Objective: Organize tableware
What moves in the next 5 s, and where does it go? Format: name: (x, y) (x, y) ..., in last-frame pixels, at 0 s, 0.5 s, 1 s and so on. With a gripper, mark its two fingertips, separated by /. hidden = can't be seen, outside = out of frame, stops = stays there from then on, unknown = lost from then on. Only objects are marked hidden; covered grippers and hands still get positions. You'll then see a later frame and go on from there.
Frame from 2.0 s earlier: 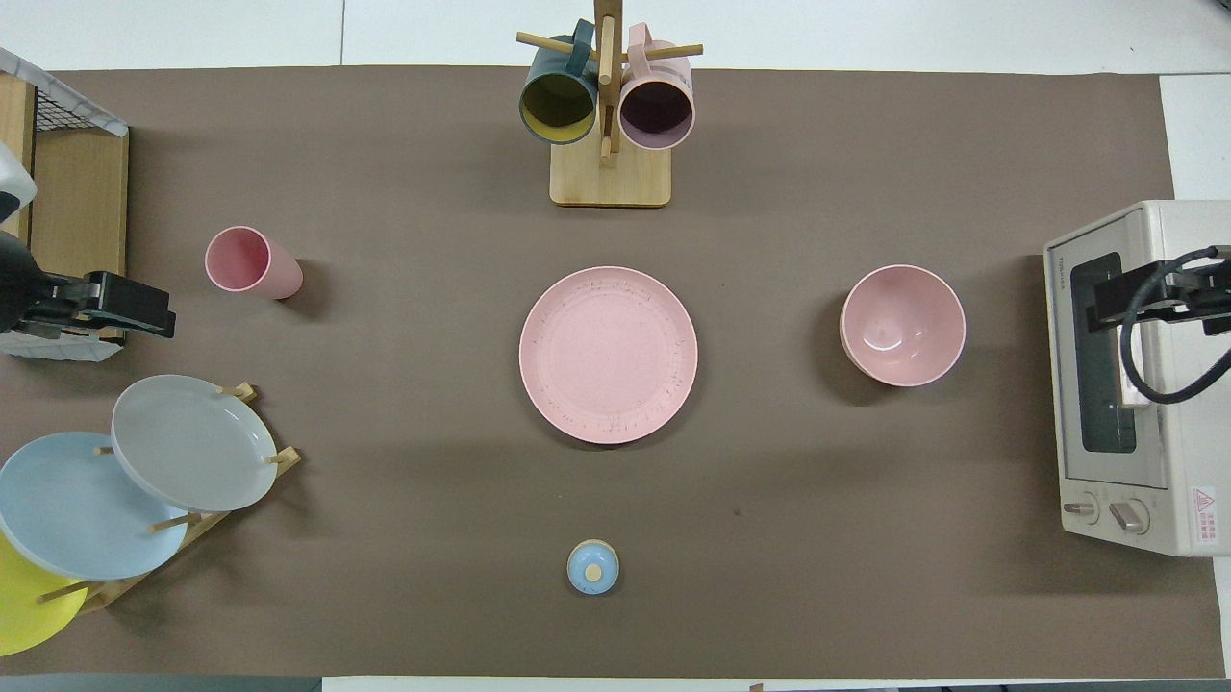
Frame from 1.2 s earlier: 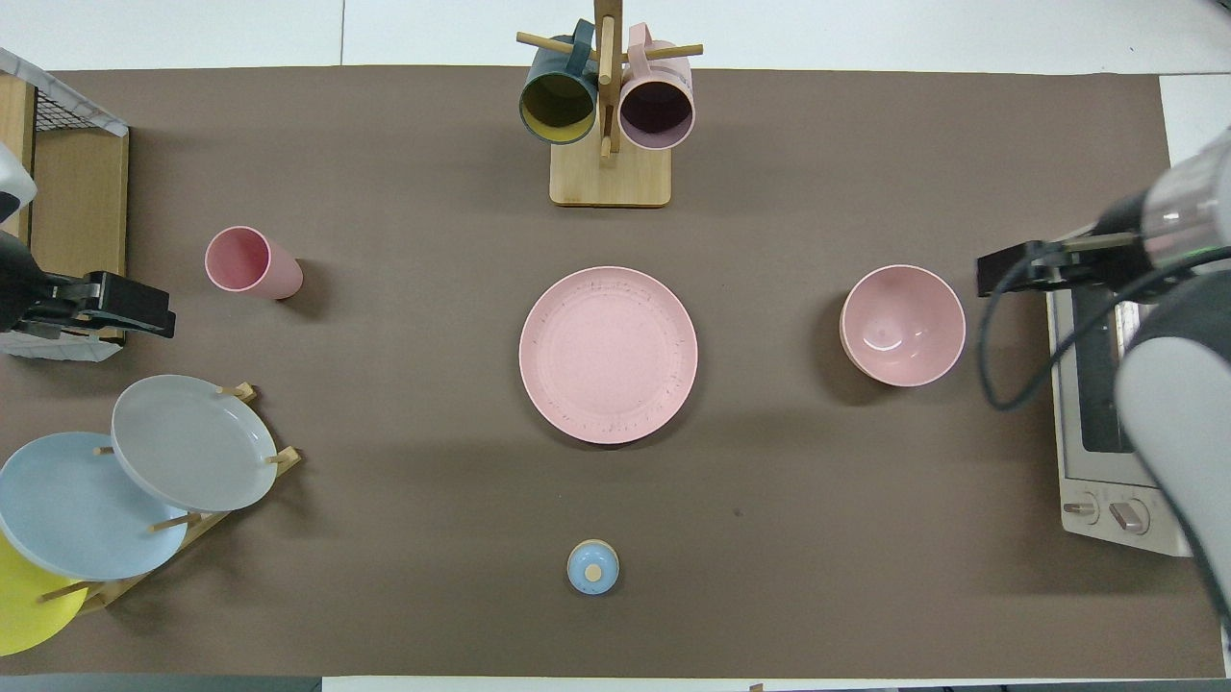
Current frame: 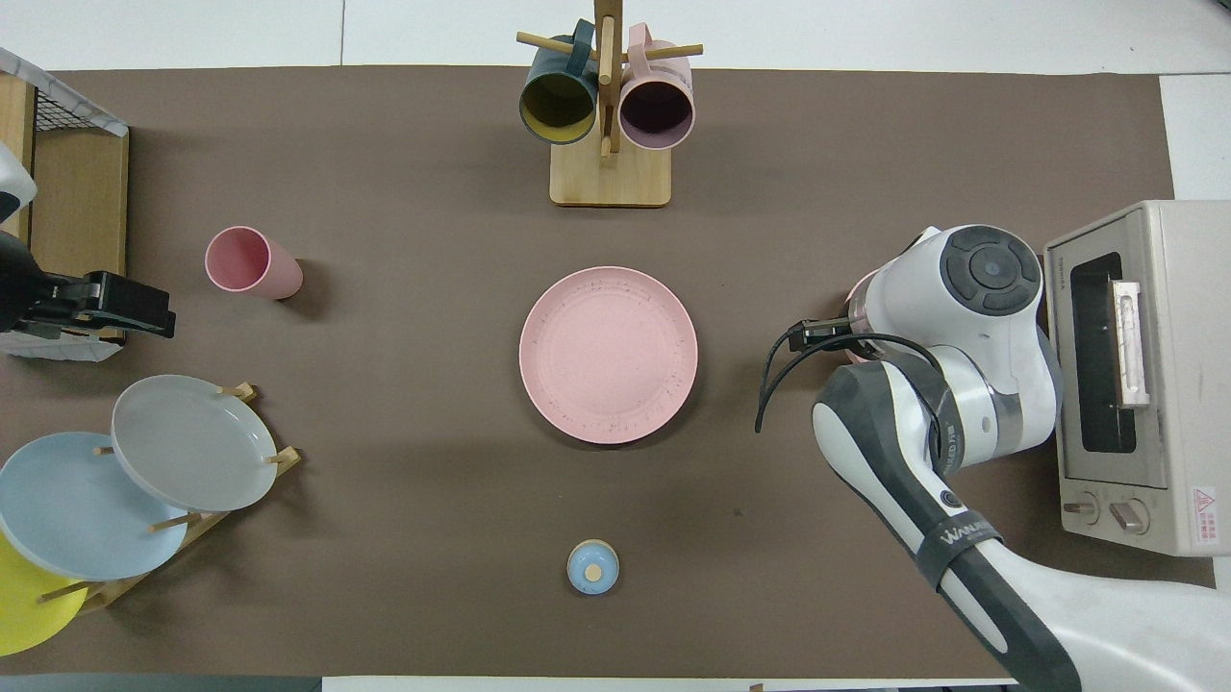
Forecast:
pink cup: (252, 263) (252, 263) (252, 263) (252, 263) (252, 263) (252, 263) (256, 265) (256, 267) (253, 253) (516, 309) hidden
robot's left gripper: (162, 323)/(54, 325) (162, 323)/(54, 325) (158, 323)/(51, 327) (223, 306)/(132, 311) (301, 272)/(226, 277) (314, 263)/(241, 269) (311, 265)/(262, 269) (280, 261)/(276, 262) (319, 238)/(314, 239) (563, 288)/(558, 290) (611, 305)/(607, 307)
robot's right gripper: (859, 342)/(815, 345) (843, 342)/(838, 342) (680, 337)/(676, 337) (553, 342)/(550, 341) (559, 347)/(555, 347) (565, 355)/(548, 353) (594, 340)/(560, 337) (927, 272)/(829, 278) (1179, 300)/(1073, 309) (1208, 306)/(1101, 321) (1188, 311)/(1085, 331)

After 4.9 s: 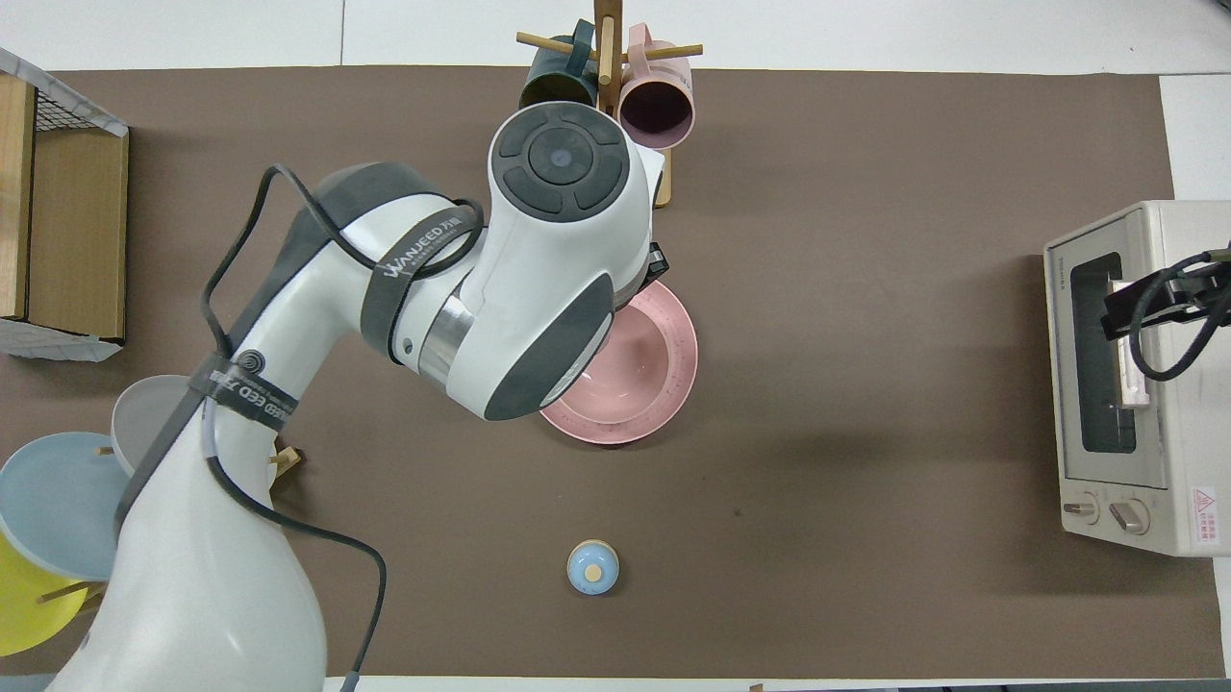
robot's left gripper: (611, 303)/(607, 305) (625, 317)/(622, 319) (631, 325)/(627, 327) (637, 302)/(590, 326) (454, 255)/(363, 290) (173, 287)/(62, 306) (172, 332)/(60, 346) (213, 335)/(106, 352) (219, 327)/(116, 344) (222, 329)/(117, 343) (204, 333)/(101, 339)
robot's right gripper: (1204, 314)/(1100, 330) (1162, 322)/(1057, 346) (1172, 327)/(1066, 349) (1194, 327)/(1086, 345) (1209, 329)/(1101, 344) stops

